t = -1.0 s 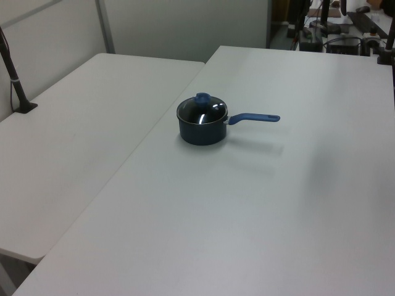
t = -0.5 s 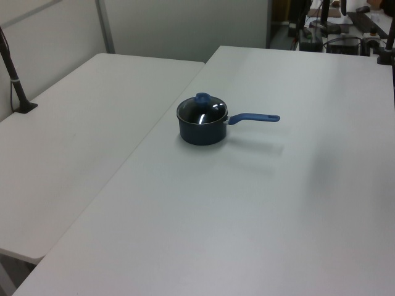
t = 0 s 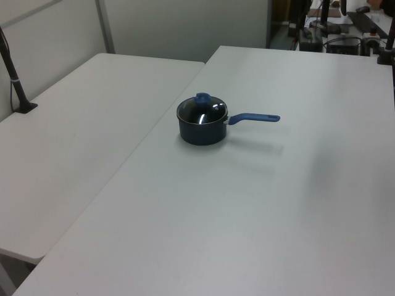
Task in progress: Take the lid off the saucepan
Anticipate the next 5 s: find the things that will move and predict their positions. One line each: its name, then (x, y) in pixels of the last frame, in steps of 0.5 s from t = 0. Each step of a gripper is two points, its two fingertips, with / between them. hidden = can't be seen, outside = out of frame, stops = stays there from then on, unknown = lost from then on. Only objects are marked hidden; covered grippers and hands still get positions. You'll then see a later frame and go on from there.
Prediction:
glass lid with blue knob: (202, 109) (202, 109) (202, 109) (202, 109) (202, 109) (202, 109) (202, 109) (202, 109) (201, 109) (208, 95) (251, 75)
gripper: (299, 30)/(292, 37) (300, 33)/(292, 41) (286, 33)/(278, 41) (254, 54)/(237, 61) (228, 74)/(206, 76) (217, 91)/(193, 92) (212, 98)/(190, 102) (208, 101)/(192, 104) (207, 99)/(192, 103) (210, 85)/(195, 90) (251, 63)/(242, 70)

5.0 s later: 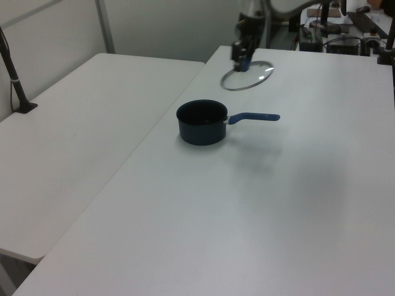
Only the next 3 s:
glass lid with blue knob: (248, 75) (304, 74) (315, 102) (311, 115) (309, 122) stops
gripper: (248, 64)/(238, 71) (303, 64)/(302, 71) (311, 95)/(312, 103) (311, 104)/(312, 113) (312, 112)/(313, 121) (316, 92)/(316, 102) (323, 27)/(313, 35)

